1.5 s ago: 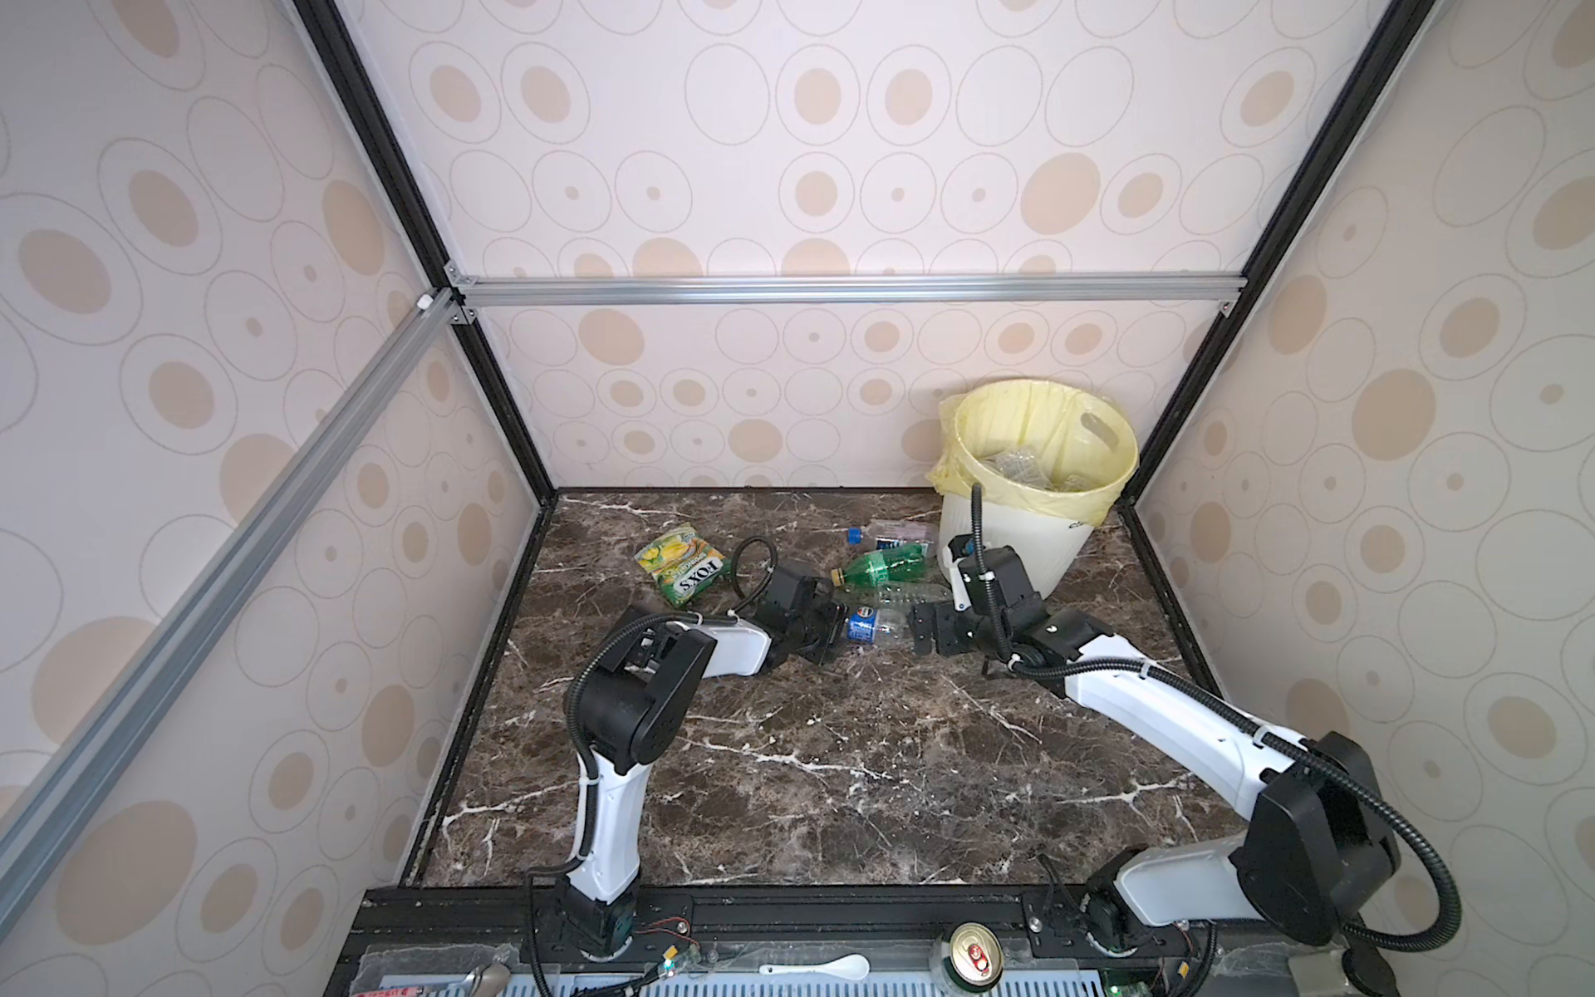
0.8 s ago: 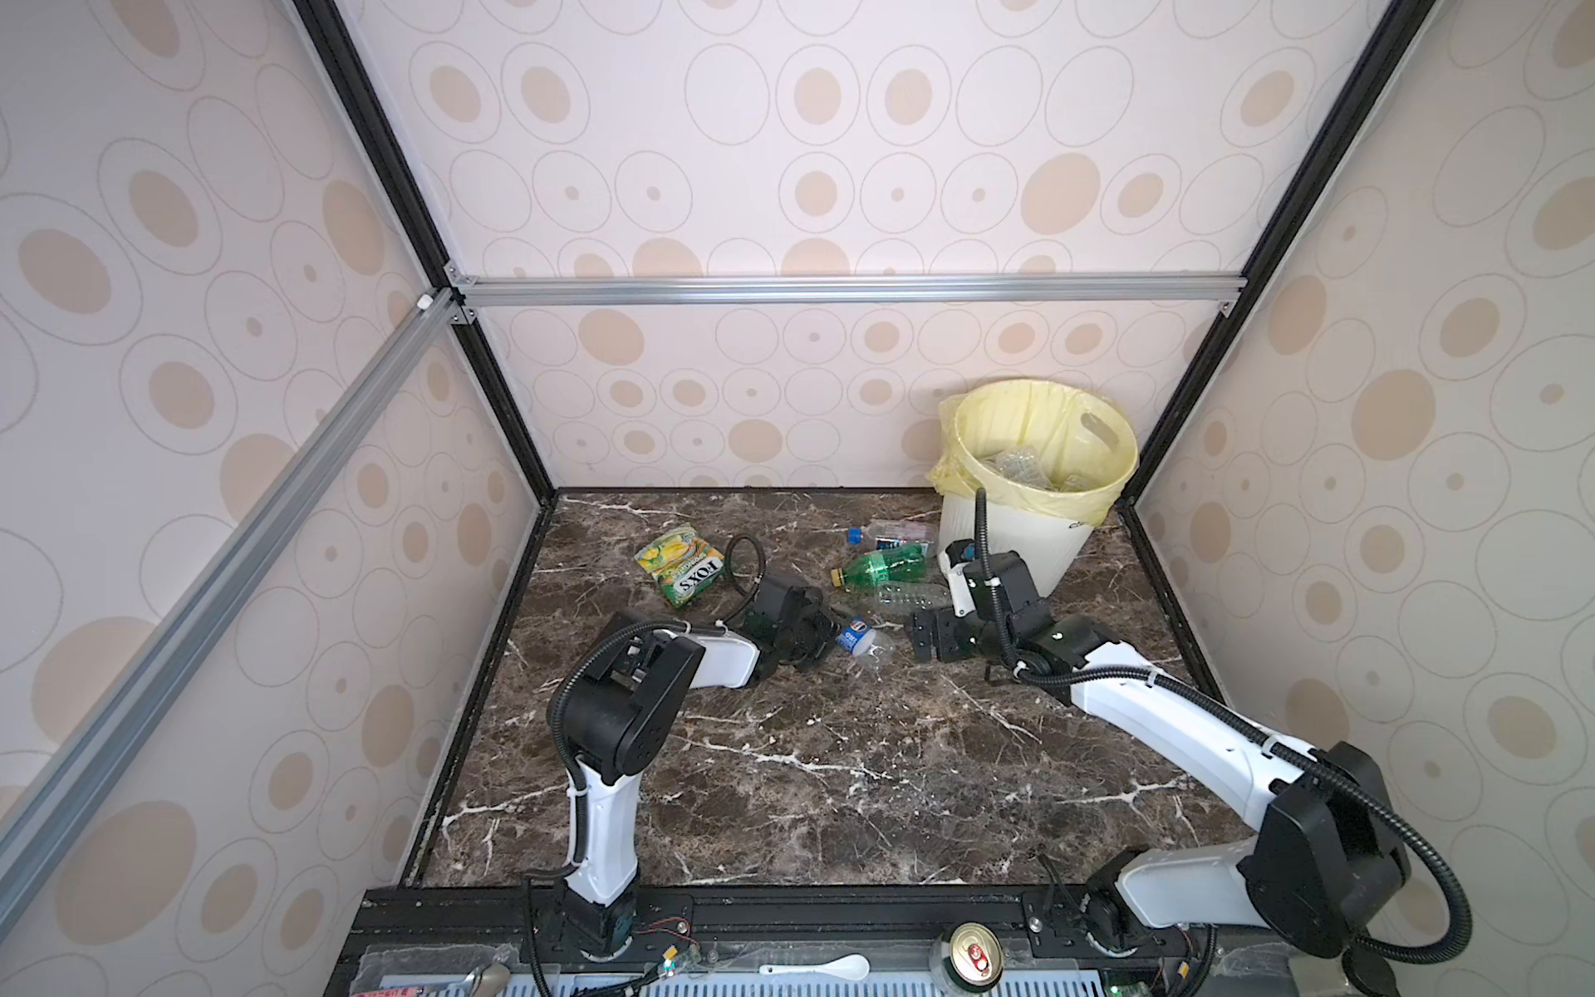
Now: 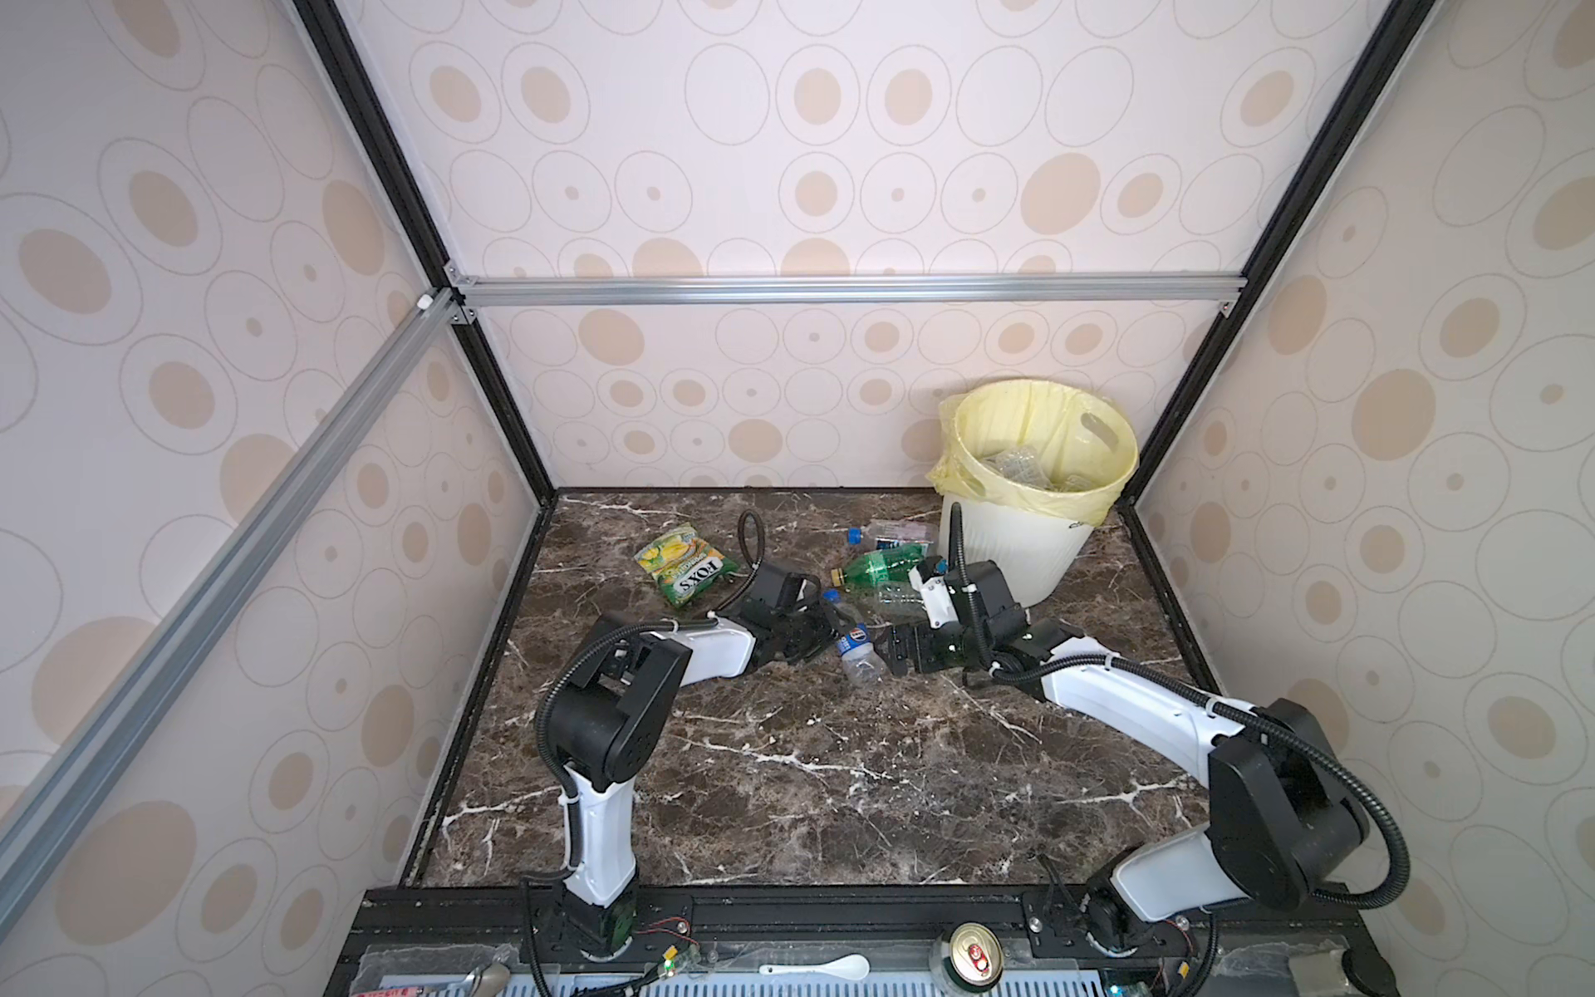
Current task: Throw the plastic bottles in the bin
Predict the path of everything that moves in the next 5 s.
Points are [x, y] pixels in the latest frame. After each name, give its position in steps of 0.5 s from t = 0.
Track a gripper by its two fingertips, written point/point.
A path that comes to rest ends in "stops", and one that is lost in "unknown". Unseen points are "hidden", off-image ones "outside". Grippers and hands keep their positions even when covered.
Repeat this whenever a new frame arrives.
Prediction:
Pepsi bottle with blue cap: [855, 643] [859, 625] [863, 608] [868, 591] [873, 580] [874, 577] [880, 573] [891, 549] [907, 494] [972, 424] [1049, 356]
left gripper: [837, 611]/[822, 646] [841, 596]/[828, 629] [846, 582]/[833, 612] [848, 568]/[836, 599] [849, 557]/[837, 590] [846, 553]/[835, 587] [840, 548]/[830, 586] [842, 522]/[832, 551] [842, 508]/[842, 538] [943, 523]/[921, 563] [985, 508]/[952, 554]
right gripper: [875, 636]/[892, 673] [870, 629]/[888, 665] [864, 623]/[884, 656] [860, 614]/[881, 646] [858, 605]/[880, 638] [859, 604]/[882, 636] [865, 601]/[885, 636] [876, 581]/[896, 618] [890, 528]/[907, 571] [948, 459]/[963, 507] [1015, 396]/[1026, 453]

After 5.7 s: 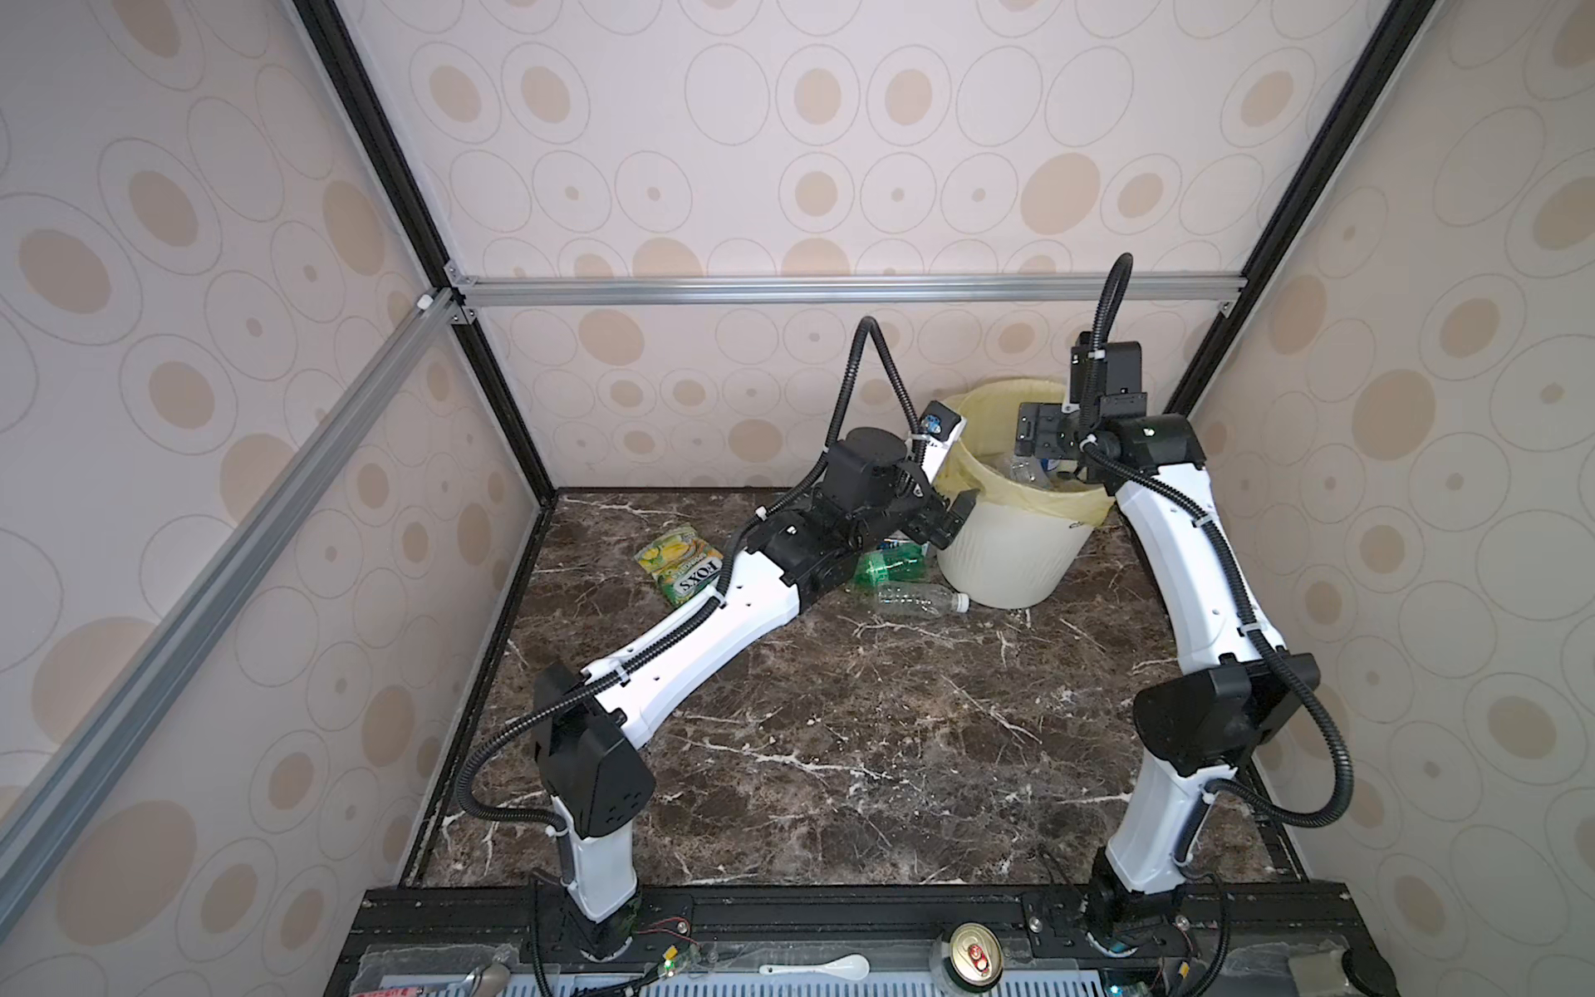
clear bottle with white cap: [917, 598] [917, 598] [917, 598] [917, 598] [917, 600] [911, 602] [901, 605] [878, 612] [868, 620] [857, 626] [845, 626]
left gripper: [977, 494]/[947, 543] [967, 498]/[942, 546] [901, 532]/[888, 575] [833, 568]/[829, 605] [822, 582]/[811, 613] [819, 583]/[806, 615] [814, 583]/[800, 614] [805, 586]/[792, 616] [802, 601]/[787, 630] [800, 613]/[783, 640] [809, 607]/[796, 634]
right gripper: [1019, 406]/[1014, 451] [1044, 391]/[1037, 444] [997, 464]/[993, 514] [919, 566]/[931, 606] [882, 592]/[893, 630] [867, 592]/[877, 626] [851, 595]/[861, 626] [830, 605]/[840, 638] [831, 617]/[841, 651] [835, 622]/[845, 657] [856, 606]/[869, 644]

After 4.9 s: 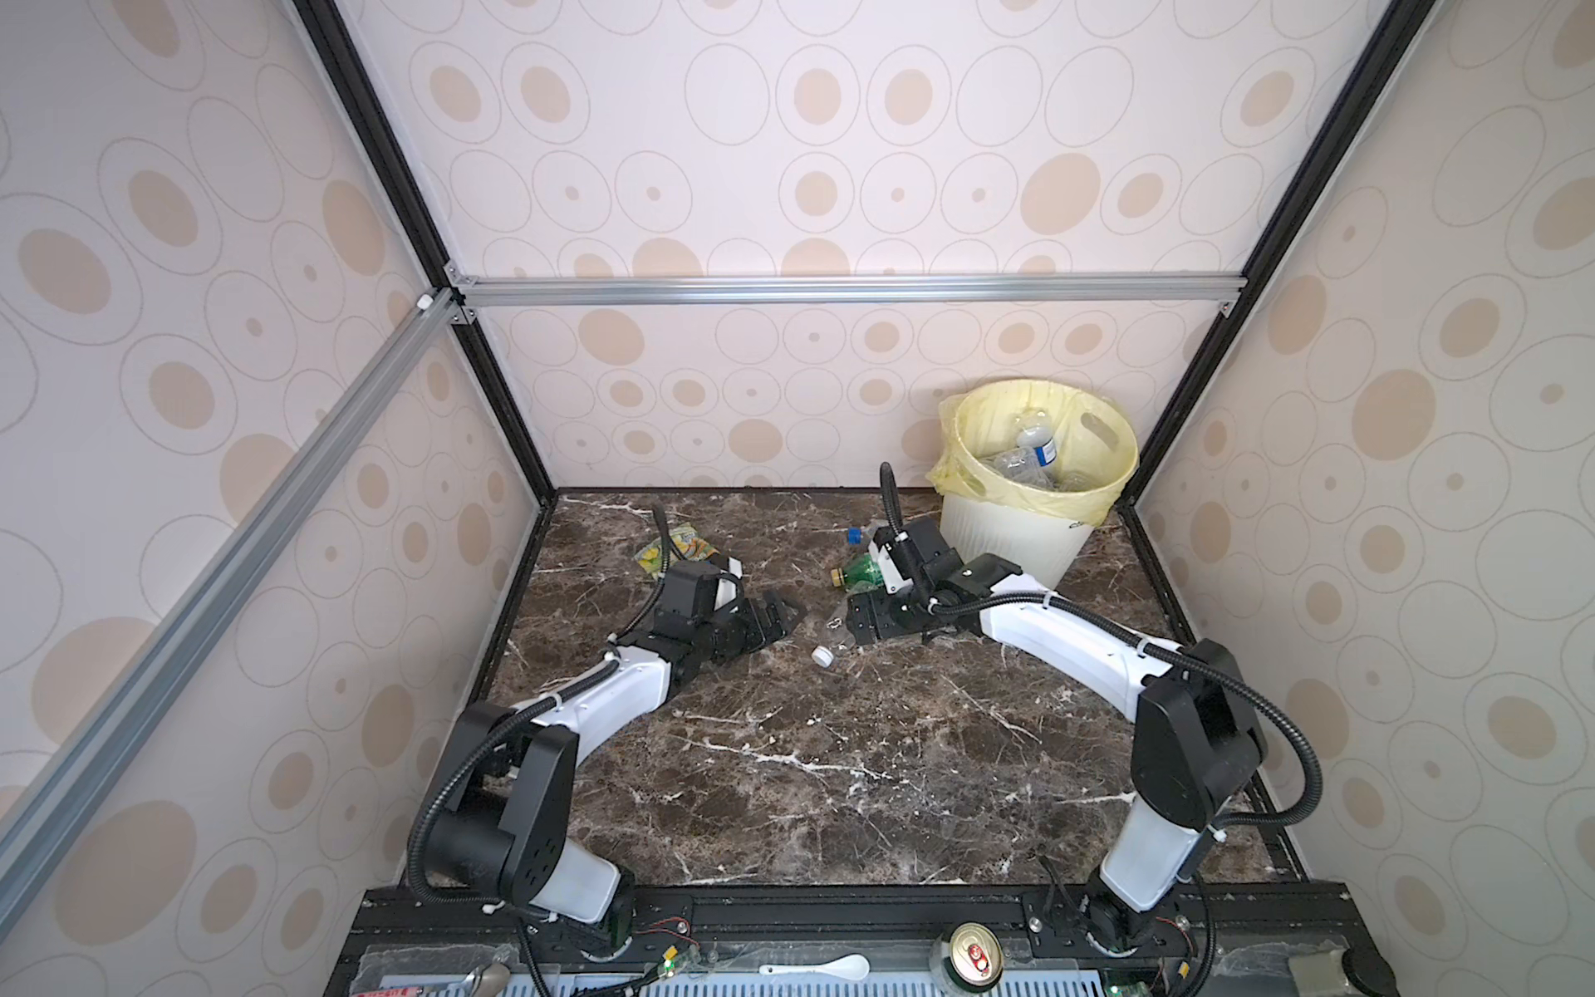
clear bottle with white cap: [845, 626] [847, 626] [847, 626] [847, 628] [847, 632] [850, 635] [865, 633] [879, 631] [888, 632] [899, 623] [916, 598]
left gripper: [800, 611]/[785, 636] [845, 593]/[840, 626] [865, 616]/[857, 651] [864, 621]/[853, 656] [862, 626]/[850, 660] [862, 630]/[849, 662] [875, 629]/[857, 659] [887, 628]/[866, 656] [897, 632]/[871, 660] [902, 628]/[878, 658] [902, 610]/[886, 644]
right gripper: [845, 606]/[857, 643] [902, 608]/[915, 648] [930, 613]/[937, 653] [927, 615]/[935, 656] [923, 614]/[932, 653] [917, 611]/[928, 648] [903, 602]/[921, 637] [890, 593]/[914, 625] [887, 592]/[912, 623] [894, 582]/[917, 613] [911, 554]/[930, 587]

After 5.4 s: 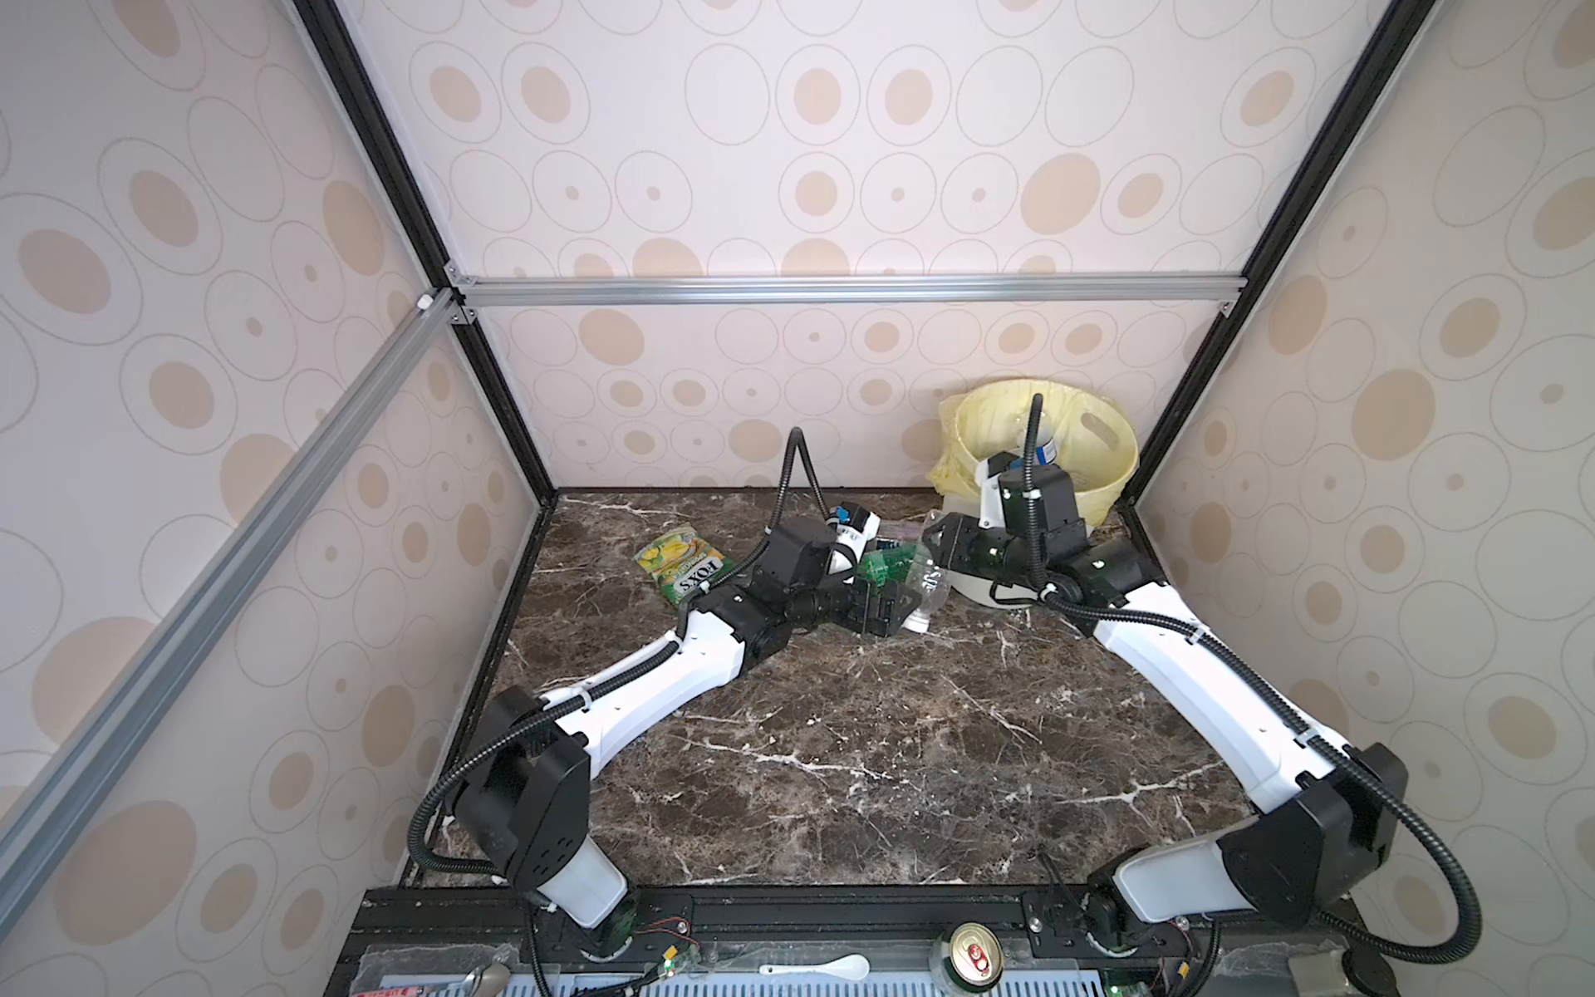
clear bottle with white cap: [930, 578] [997, 503] [1057, 417] [1015, 437] [1000, 442] stops
left gripper: [902, 596]/[892, 633] [961, 558]/[934, 600] [1010, 537]/[965, 583] [995, 562]/[953, 603] [976, 568]/[938, 610] [942, 581]/[913, 621] [905, 596]/[886, 633] [888, 592]/[875, 625] [898, 571]/[882, 600] [894, 581]/[878, 609] [886, 595]/[875, 625]
right gripper: [925, 531]/[940, 566] [989, 453]/[998, 504] [1056, 356]/[1053, 419] [1039, 367]/[1028, 422] [1034, 398]/[1021, 451] [1006, 466]/[996, 516] [971, 544]/[964, 591] [948, 590]/[943, 635] [941, 583]/[936, 628] stops

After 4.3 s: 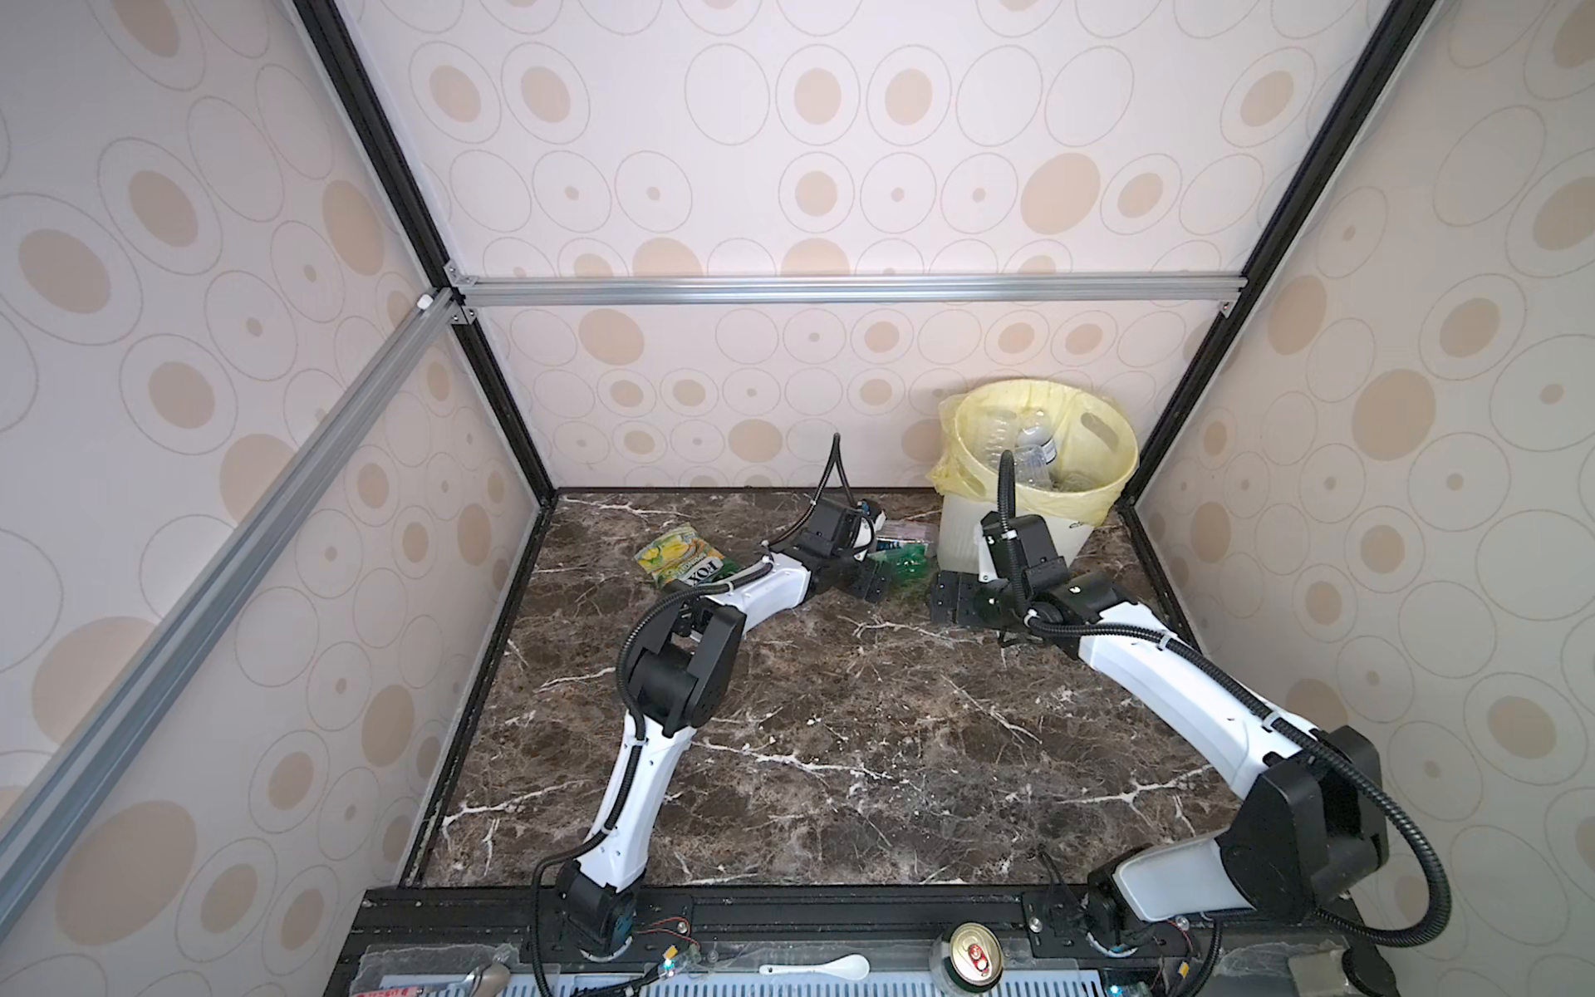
green bottle with yellow cap: [895, 566] [897, 572] [902, 571] [905, 573] [906, 579] [910, 571] [911, 572] [912, 575] [911, 584] [907, 598] [911, 607]
left gripper: [900, 571]/[882, 598] [885, 596]/[872, 625] [892, 589]/[881, 619] [901, 588]/[888, 618] [908, 601]/[895, 631] [920, 581]/[906, 614] [916, 581]/[906, 616] [915, 586]/[904, 619] [911, 600]/[896, 629] [907, 616]/[887, 643] [913, 624]/[888, 655]

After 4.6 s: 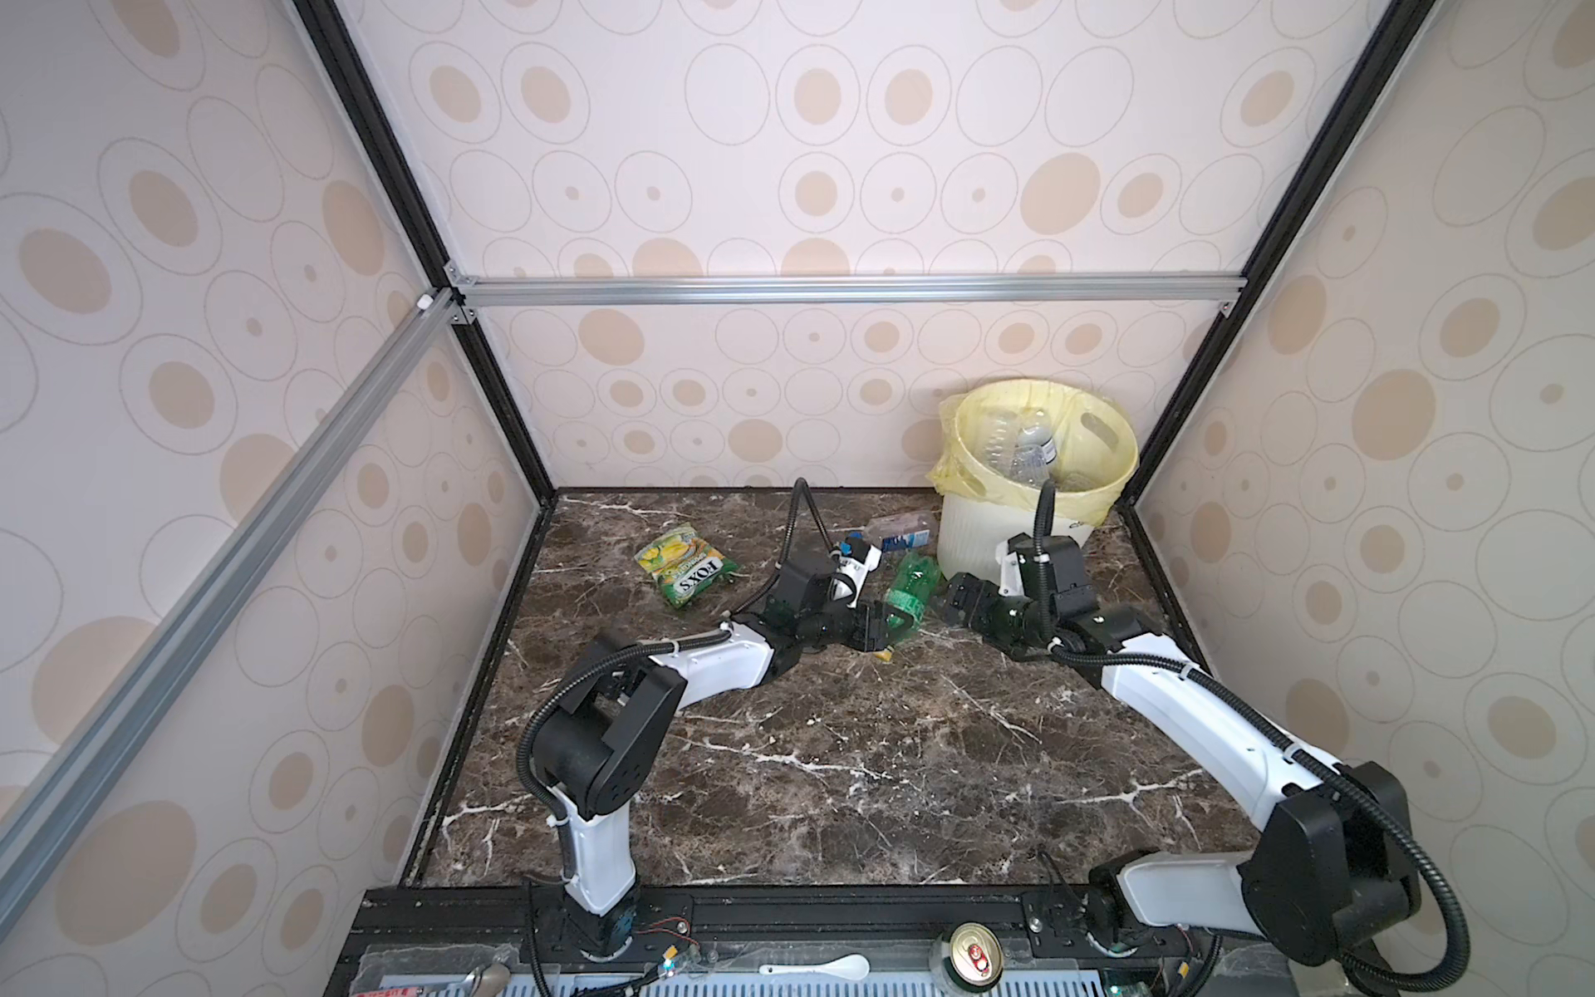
green bottle with yellow cap: [907, 601] [912, 609] [918, 618] [936, 609] [988, 537] [1072, 429] [1083, 420] [1059, 448] stops
left gripper: [907, 618]/[885, 648] [916, 627]/[889, 658] [924, 635]/[893, 667] [914, 631]/[895, 665] [924, 570]/[901, 613] [969, 513]/[931, 565] [980, 515]/[937, 568] [971, 532]/[929, 583] [948, 538]/[917, 586] [908, 535]/[891, 576] [891, 523]/[880, 558]
right gripper: [954, 578]/[950, 621] [941, 581]/[945, 623] [927, 585]/[941, 625] [934, 569]/[949, 607] [974, 503]/[988, 545] [1057, 402]/[1061, 462] [1071, 381]/[1065, 440] [1066, 386]/[1051, 438] [1064, 416]/[1049, 468] [1013, 491]/[1009, 538] [970, 545]/[972, 588]

